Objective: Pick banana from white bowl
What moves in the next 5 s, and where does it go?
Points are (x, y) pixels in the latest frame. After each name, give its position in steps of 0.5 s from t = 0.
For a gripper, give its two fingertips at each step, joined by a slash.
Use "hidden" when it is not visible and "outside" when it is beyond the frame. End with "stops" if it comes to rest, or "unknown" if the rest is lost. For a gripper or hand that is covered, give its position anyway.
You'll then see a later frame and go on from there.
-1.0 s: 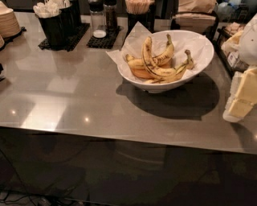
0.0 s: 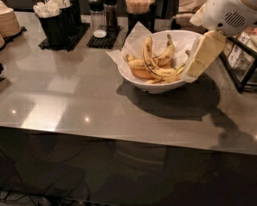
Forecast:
robot gripper with beige fingers: (187, 80)/(192, 21) (172, 75)/(182, 22) (156, 70)/(173, 23) (145, 68)/(167, 28) (142, 73)/(165, 38) (139, 78)/(162, 47) (139, 80)/(162, 52) (142, 80)/(161, 58) (149, 78)/(158, 67) (150, 77)/(159, 67) (151, 75)/(160, 66)

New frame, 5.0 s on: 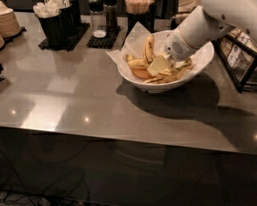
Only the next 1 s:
spotted yellow banana: (161, 66) (169, 64) (177, 61)
robot gripper with beige fingers: (151, 75)/(160, 66) (161, 75)/(169, 64) (171, 74)/(179, 63)

